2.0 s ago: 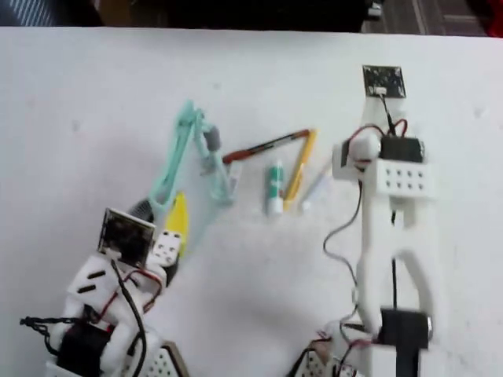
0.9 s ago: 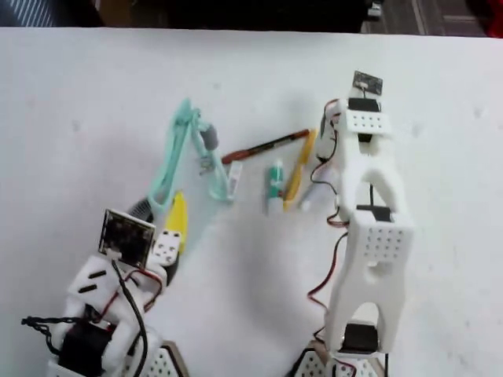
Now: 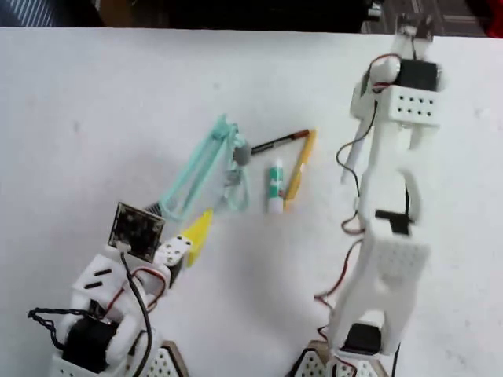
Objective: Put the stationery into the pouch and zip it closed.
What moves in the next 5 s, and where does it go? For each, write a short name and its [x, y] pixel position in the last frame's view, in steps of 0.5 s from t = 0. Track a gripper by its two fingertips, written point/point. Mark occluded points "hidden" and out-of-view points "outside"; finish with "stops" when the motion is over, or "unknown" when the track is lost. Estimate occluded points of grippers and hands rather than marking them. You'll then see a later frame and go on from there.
teal mesh zipper pouch: [206, 176] [204, 176] [204, 176] [204, 176] [204, 176] [214, 181] [218, 184] [219, 184] [219, 185] [217, 184] [207, 182]
pale pink and gray pen: [360, 141] [340, 72] [359, 110] [363, 136] [304, 129] [218, 113] [195, 134] [207, 154] [201, 164] [205, 197] [198, 201]
left gripper: [211, 209]/[194, 201] [211, 209]/[194, 201] [212, 209]/[195, 201] [212, 209]/[195, 201] [212, 209]/[195, 201] [219, 215]/[203, 203] [221, 218]/[205, 204] [221, 218]/[205, 204] [221, 218]/[205, 204] [219, 217]/[203, 204] [211, 211]/[193, 200]
right gripper: [360, 121]/[372, 125] [332, 57]/[355, 57] [348, 97]/[375, 99] [351, 125]/[379, 131] [292, 118]/[319, 117] [206, 105]/[231, 98] [180, 130]/[204, 119] [193, 153]/[215, 142] [188, 159]/[210, 143] [203, 164]/[237, 132] [251, 137]/[283, 121]

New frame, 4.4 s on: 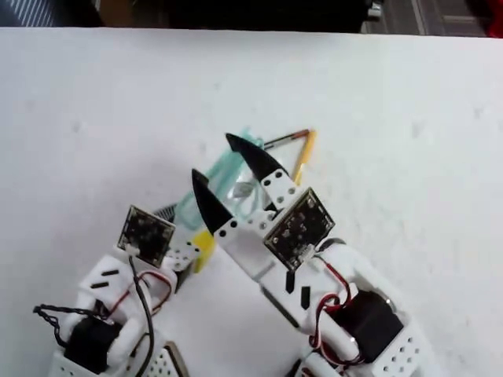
teal mesh zipper pouch: [219, 185] [209, 182] [199, 180] [195, 179] [195, 179] [195, 179] [195, 179] [196, 179] [197, 179] stops
pale pink and gray pen: [206, 196] [199, 200] [192, 204] [189, 205] [189, 205] [189, 205] [189, 205] [190, 205] [191, 205] hidden hidden
yellow pen: [300, 170] [300, 170] [300, 170] [300, 170] [300, 170] [301, 170] [304, 180] [304, 172] [296, 151] [280, 158] [264, 165]
left gripper: [221, 218]/[205, 204] [212, 212]/[195, 201] [204, 206]/[185, 198] [200, 203]/[182, 196] [200, 203]/[182, 196] [201, 203]/[182, 196] [201, 203]/[182, 196] [202, 204]/[183, 197] [206, 206]/[187, 198] [209, 208]/[188, 199] [212, 210]/[189, 199]
right gripper: [193, 169]/[227, 134] [242, 143]/[274, 124] [290, 116]/[321, 113] [304, 129]/[332, 130] [298, 147]/[324, 150] [301, 151]/[322, 155] [304, 157]/[319, 160] [303, 143]/[314, 145] [292, 121]/[306, 121] [273, 130]/[290, 128] [254, 139]/[274, 135]

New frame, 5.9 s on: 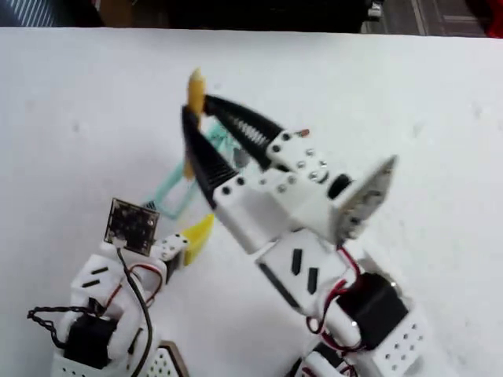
teal mesh zipper pouch: [200, 177] [202, 177] [203, 177] [198, 178] [184, 179] [184, 179] [184, 179] [184, 179] [186, 179] [191, 178] [195, 177]
yellow pen: [193, 124] [183, 144] hidden hidden [185, 214] stops
red and black pen: [266, 146] [266, 146] [266, 146] [266, 146] [266, 146] [266, 146] [265, 145] [270, 152] [275, 153] [278, 142] [283, 124]
small white eraser: hidden hidden hidden hidden [233, 182] [233, 182] [233, 182] [237, 192] [240, 200] [242, 204] [244, 207]
left gripper: [214, 214]/[190, 200] [214, 217]/[191, 200] [214, 218]/[191, 200] [207, 213]/[188, 199] [186, 200]/[177, 197] [186, 200]/[176, 196] [186, 200]/[176, 196] [186, 200]/[176, 196] [189, 201]/[178, 197] [199, 204]/[184, 198] [207, 207]/[188, 199]
right gripper: [185, 106]/[204, 101] [171, 134]/[188, 127] [173, 141]/[194, 126] [205, 128]/[231, 110] [288, 102]/[316, 98] [283, 125]/[307, 135] [280, 131]/[298, 145] [283, 135]/[295, 144] [286, 131]/[295, 137] [287, 115]/[296, 120] [291, 92]/[301, 96]

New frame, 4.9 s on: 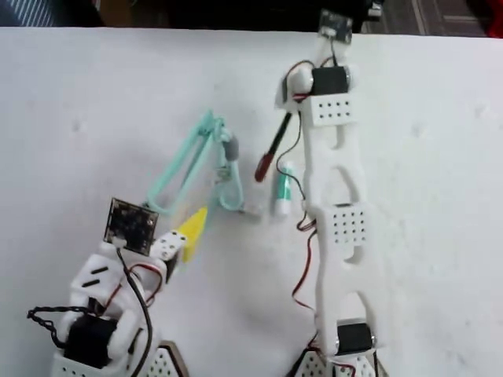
teal mesh zipper pouch: [195, 177] [195, 177] [195, 177] [195, 177] [195, 177] [195, 177] [195, 177] [193, 177] [193, 177] [184, 178] [165, 178]
pale pink and gray pen: [190, 211] [190, 211] [190, 211] [190, 211] [190, 211] [190, 211] [190, 211] [189, 211] [189, 211] [188, 208] [184, 201]
yellow pen: [186, 216] [186, 216] [186, 216] [186, 216] [186, 216] [186, 216] [185, 216] [184, 216] [184, 216] [183, 212] [180, 206]
red and black pen: [281, 134] [292, 86] [311, 55] [347, 61] [278, 161] [276, 136] [199, 139] [190, 174] [184, 195] [180, 196] [170, 195]
left gripper: [207, 207]/[188, 199] [207, 207]/[188, 199] [207, 207]/[188, 199] [207, 207]/[188, 199] [207, 207]/[188, 199] [207, 207]/[188, 199] [207, 207]/[188, 199] [206, 207]/[188, 199] [206, 207]/[188, 199] [196, 202]/[165, 191] [176, 191]/[124, 178]
right gripper: [288, 102]/[298, 107] [299, 52]/[311, 55] [312, 12]/[333, 13] [355, 26]/[378, 29] [276, 132]/[296, 127] [282, 125]/[307, 119] [200, 118]/[223, 110] [185, 140]/[214, 119] [200, 139]/[227, 116] [236, 143]/[258, 128] [236, 197]/[256, 179]

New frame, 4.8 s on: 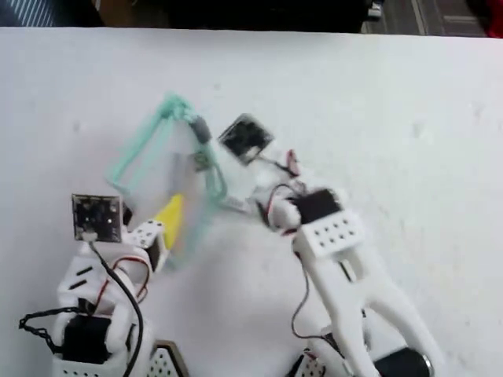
teal mesh zipper pouch: [169, 179] [161, 177] [160, 176] [163, 177] [180, 181] [198, 181] [210, 182] [203, 179] [208, 182] [214, 187] [213, 187]
red and black pen: [173, 196] [167, 194] [166, 192] [168, 194] [179, 199] [187, 203] [193, 207] hidden hidden hidden hidden
small white eraser: [244, 207] [243, 208] [243, 204] [248, 182] [252, 160] [217, 144] [195, 145] [180, 150] [184, 160] [190, 172] [185, 176]
left gripper: [181, 194]/[131, 181] [171, 188]/[117, 176] [171, 188]/[117, 176] [176, 189]/[124, 178] [199, 199]/[155, 186] [214, 217]/[181, 194] [222, 228]/[197, 199] [219, 229]/[195, 198] [217, 231]/[196, 199] stops
right gripper: [240, 181]/[261, 163] [233, 214]/[250, 195] [237, 210]/[247, 196] [246, 190]/[259, 175] [252, 171]/[268, 151] [209, 151]/[231, 138] [184, 150]/[206, 140] [171, 155]/[191, 145] [177, 168]/[195, 152] [180, 179]/[195, 159] [167, 178]/[182, 159]

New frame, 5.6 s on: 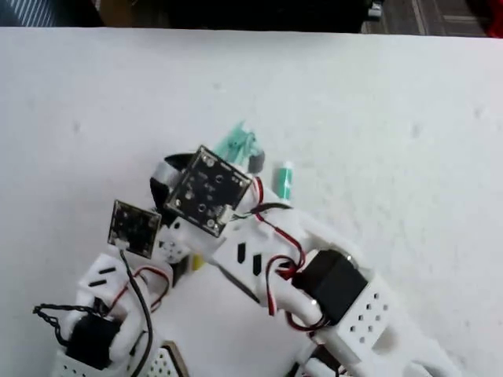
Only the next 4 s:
teal mesh zipper pouch: [211, 187] [218, 192] [216, 189] [209, 181] [212, 183] [204, 180] [198, 179] stops
red and black pen: hidden hidden hidden hidden [204, 191] [198, 186] [193, 185] stops
small white eraser: [179, 181] [189, 179] [191, 175] [186, 172] hidden hidden hidden hidden hidden
green and white glue stick: [284, 188] [284, 188] [284, 188] [284, 188] [284, 188] [284, 188] [284, 188] [286, 188] [295, 182]
left gripper: [215, 233]/[196, 200] [214, 234]/[197, 200] [213, 233]/[197, 199] [213, 232]/[197, 199] [212, 227]/[197, 199] [210, 215]/[192, 198] [207, 206]/[188, 197] stops
right gripper: [152, 177]/[166, 159] [162, 173]/[177, 155] [165, 167]/[180, 152] [171, 168]/[198, 141] [206, 172]/[247, 136] [253, 169]/[287, 153] [275, 176]/[306, 169] [272, 186]/[298, 179] [286, 174]/[304, 172]

